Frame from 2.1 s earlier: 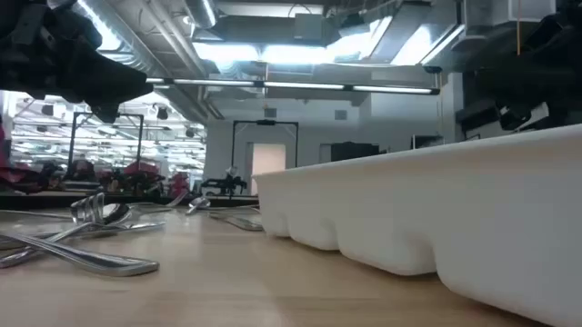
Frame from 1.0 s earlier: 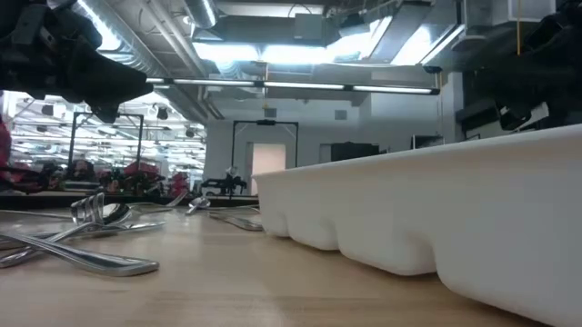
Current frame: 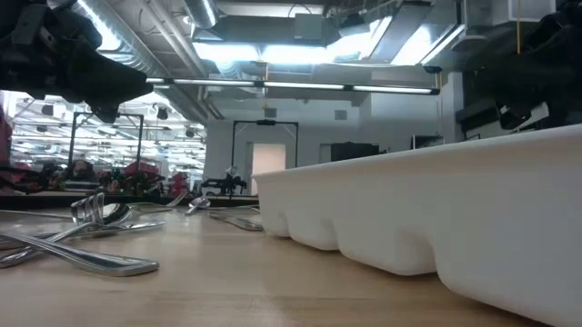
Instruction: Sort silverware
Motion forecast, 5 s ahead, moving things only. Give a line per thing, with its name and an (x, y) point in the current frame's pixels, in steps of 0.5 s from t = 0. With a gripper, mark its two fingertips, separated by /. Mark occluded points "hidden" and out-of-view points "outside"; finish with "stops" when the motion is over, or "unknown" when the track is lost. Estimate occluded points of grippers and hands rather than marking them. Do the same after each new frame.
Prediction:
robot's left gripper: (151, 90)/(146, 81) (156, 79)/(153, 65) (162, 27)/(160, 13) (202, 55)/(208, 49) (176, 137)/(184, 135) (145, 179)/(152, 181) (140, 192)/(145, 194) (147, 193)/(152, 194) (155, 198)/(160, 199) (157, 198)/(162, 200) (136, 204)/(142, 206)
robot's right gripper: (491, 69)/(475, 86) (478, 47)/(467, 66) (467, 43)/(462, 62) (467, 35)/(466, 52) (478, 31)/(482, 46) (480, 36)/(486, 50) (479, 41)/(485, 54) (479, 46)/(485, 59) (479, 47)/(485, 59) (477, 44)/(482, 57) (476, 43)/(481, 56)

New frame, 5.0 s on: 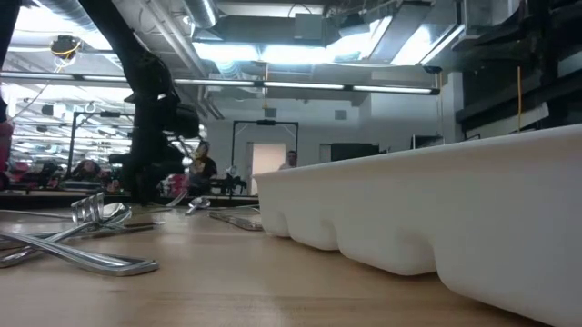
silver fork: (156, 204) (155, 204) (185, 174) (235, 124) (285, 75) (336, 90) (359, 130) hidden hidden hidden hidden
white cutlery tray: (438, 214) (438, 214) (438, 214) (438, 214) (438, 214) (438, 214) (438, 214) (438, 214) (438, 214) (436, 214) (423, 214)
robot's left gripper: (136, 204)/(142, 206) (140, 209)/(142, 210) (145, 205)/(146, 205) (188, 162)/(188, 162) (288, 71)/(288, 71) (347, 94)/(348, 93) (352, 161)/(353, 161) (350, 165)/(354, 160) (365, 142)/(371, 132) (372, 116)/(378, 103) (372, 113)/(378, 99)
robot's right gripper: (476, 43)/(481, 56) (476, 45)/(481, 58) (475, 40)/(478, 54) (478, 3)/(473, 19) outside outside outside outside outside outside outside

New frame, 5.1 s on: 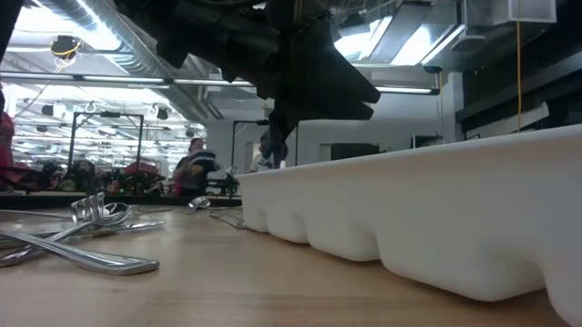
silver table knife: hidden hidden hidden hidden hidden hidden hidden hidden hidden (529, 78) (380, 120)
robot's left gripper: (372, 113)/(378, 99) (372, 113)/(378, 99) (372, 113)/(377, 100) (372, 113)/(377, 100) (373, 112)/(378, 98) (373, 111)/(379, 97) (373, 111)/(379, 97) (373, 111)/(379, 97) (382, 81)/(387, 65) (338, 43)/(340, 29) (248, 67)/(248, 57)
robot's right gripper: outside outside outside outside outside outside outside outside outside outside/(563, 107) (401, 126)/(393, 126)

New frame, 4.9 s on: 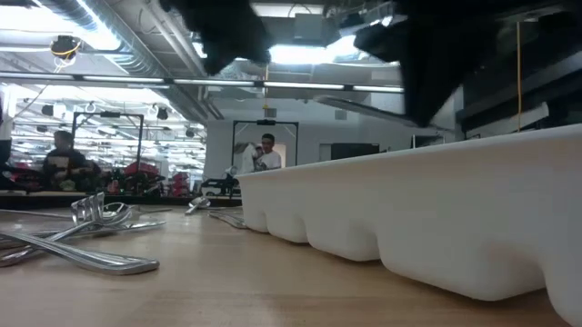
silver table knife: (384, 114) (367, 142) hidden hidden hidden hidden hidden hidden hidden hidden hidden
silver spoon: (197, 205) (197, 205) (197, 205) (197, 205) (197, 205) (197, 205) (197, 205) (197, 205) (198, 205) (211, 188) (262, 132)
robot's left gripper: (267, 60)/(268, 49) (198, 94)/(198, 86) (196, 99)/(197, 91) (163, 118)/(169, 114) (173, 121)/(181, 117) (194, 132)/(203, 130) (195, 170)/(204, 169) (192, 204)/(201, 204) (193, 211)/(195, 211) (204, 194)/(204, 194) (290, 128)/(290, 128)
robot's right gripper: (416, 124)/(408, 124) (397, 154)/(390, 154) (403, 183)/(395, 182) (400, 182)/(387, 180) (404, 172)/(383, 168) (408, 116)/(392, 117) (399, 80)/(392, 83) (397, 85)/(393, 87) (396, 84)/(393, 87) (437, 90)/(439, 91) (456, 92)/(465, 91)

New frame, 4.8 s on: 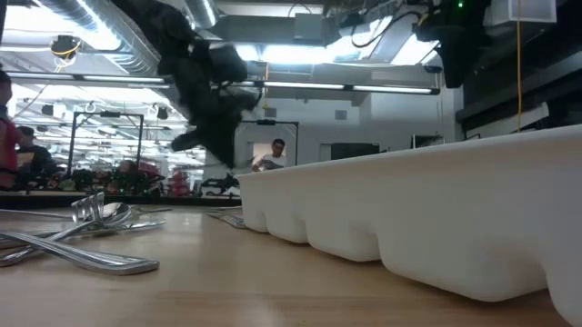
silver spoon: (228, 164) (312, 84) (344, 78) (387, 64) hidden hidden hidden hidden hidden hidden hidden
robot's left gripper: (237, 166)/(238, 166) (334, 74)/(334, 73) (368, 65)/(369, 64) (440, 32)/(440, 30) (455, 142)/(458, 137) (437, 168)/(450, 153) (443, 128)/(456, 108) (444, 114)/(456, 94) (444, 114)/(456, 94) (445, 103)/(456, 80) (426, 62)/(435, 38)
robot's right gripper: (452, 89)/(458, 89) (461, 99)/(472, 97) (455, 125)/(466, 122) (513, 165)/(524, 162) (537, 187)/(551, 185) (498, 191)/(511, 190) (485, 203)/(497, 201) (484, 216)/(498, 216) (489, 226)/(497, 226) (491, 227)/(496, 227) (482, 217)/(486, 217)

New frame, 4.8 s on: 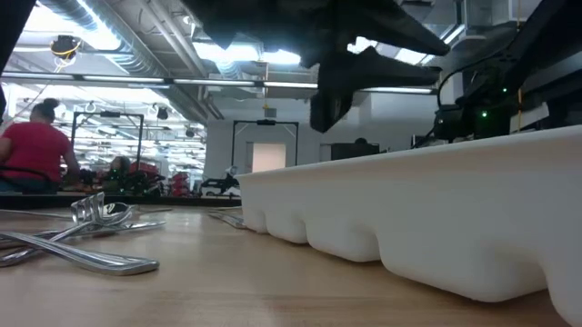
silver table knife: hidden hidden hidden hidden (483, 90) (464, 42) (439, 35) (416, 30) (399, 35) (383, 42) (368, 62)
robot's left gripper: (436, 72)/(445, 48) (417, 70)/(425, 49) (407, 86)/(415, 67) (373, 80)/(380, 64) (359, 95)/(364, 83) (341, 109)/(347, 98) (325, 122)/(330, 113) (325, 123)/(330, 113) (320, 130)/(323, 123) (325, 124)/(327, 117) (345, 103)/(346, 96)
robot's right gripper: (490, 226)/(494, 226) (476, 213)/(481, 214) (476, 198)/(480, 199) (491, 161)/(496, 163) (464, 108)/(468, 112) (416, 67)/(419, 72) (420, 16)/(421, 23) (409, 3)/(409, 12) outside/(377, 9) (382, 43)/(382, 52) (352, 96)/(354, 105)

